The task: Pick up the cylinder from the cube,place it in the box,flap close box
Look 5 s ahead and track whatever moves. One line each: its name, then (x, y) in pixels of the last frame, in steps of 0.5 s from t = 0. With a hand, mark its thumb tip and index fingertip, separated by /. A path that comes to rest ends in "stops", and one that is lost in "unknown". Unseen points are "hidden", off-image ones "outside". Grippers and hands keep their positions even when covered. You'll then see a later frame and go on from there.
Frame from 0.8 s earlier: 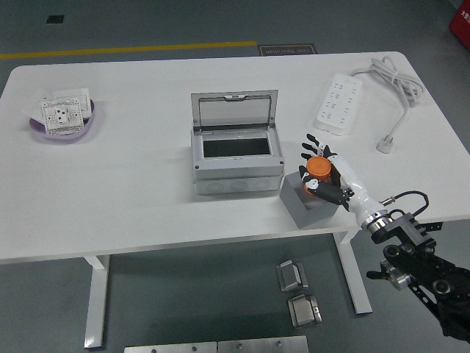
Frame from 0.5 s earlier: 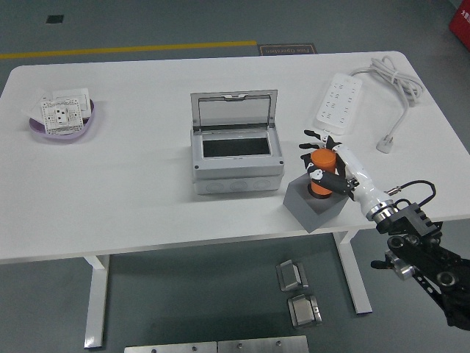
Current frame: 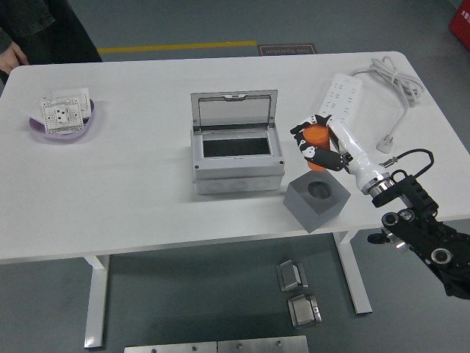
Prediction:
orange cylinder: (317, 148) (279, 133) (249, 123) (250, 132) (247, 136) (240, 149) (236, 153) stops
transparent hinged box lid: (234, 110) (234, 110) (234, 110) (234, 110) (234, 110) (234, 110) (234, 110) (234, 110) (234, 110) (234, 115) (235, 130)
white and black robot hand: (301, 143)/(296, 128) (259, 134)/(254, 118) (227, 130)/(220, 112) (228, 140)/(221, 121) (227, 147)/(210, 121) (224, 153)/(205, 118) (221, 129)/(205, 88) (225, 104)/(211, 59) (244, 108)/(234, 66) (232, 132)/(220, 90) (227, 155)/(211, 113)
human hand on the right: (26, 65)/(20, 73) (109, 54)/(108, 60) (186, 55)/(189, 61) (229, 97)/(233, 108) (230, 102)/(228, 116) (230, 104)/(226, 119) stops
human hand on the left: outside outside (100, 60)/(94, 66) (139, 38)/(137, 42) (139, 42)/(138, 47) (134, 46)/(134, 50) stops

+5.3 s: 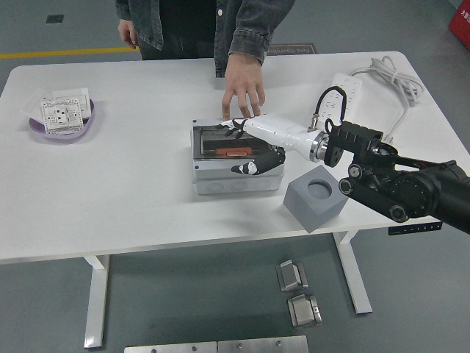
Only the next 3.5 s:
white and black robot hand: (231, 169)/(216, 127) (267, 161)/(255, 118) (314, 127)/(319, 80) (373, 124)/(374, 91) (400, 121)/(387, 87) (398, 119)/(385, 86) (390, 112)/(380, 83) (385, 106)/(378, 80)
human hand on the right: (231, 104)/(226, 121) (218, 92)/(227, 101) outside outside outside outside outside outside
human hand on the left: (134, 44)/(134, 49) (93, 29)/(92, 33) outside outside outside outside outside outside

